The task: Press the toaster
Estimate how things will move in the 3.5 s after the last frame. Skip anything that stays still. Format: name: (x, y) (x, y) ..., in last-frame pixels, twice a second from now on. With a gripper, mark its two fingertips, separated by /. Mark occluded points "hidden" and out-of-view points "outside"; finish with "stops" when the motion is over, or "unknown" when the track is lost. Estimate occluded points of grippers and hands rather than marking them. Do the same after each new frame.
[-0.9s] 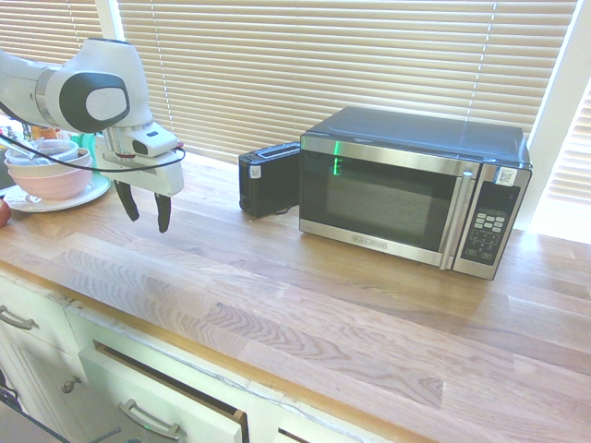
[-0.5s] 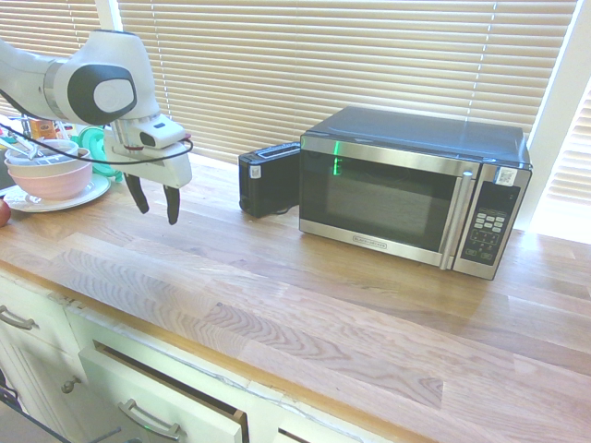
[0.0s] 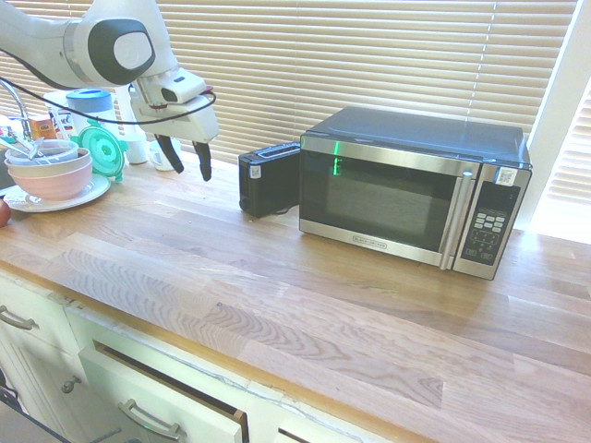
gripper: (210, 170)/(184, 164) (239, 125)/(215, 122) (248, 130)/(225, 126) (250, 131)/(226, 127) (246, 139)/(234, 137) (242, 145)/(239, 145) (244, 155)/(244, 155) (243, 165)/(243, 165)

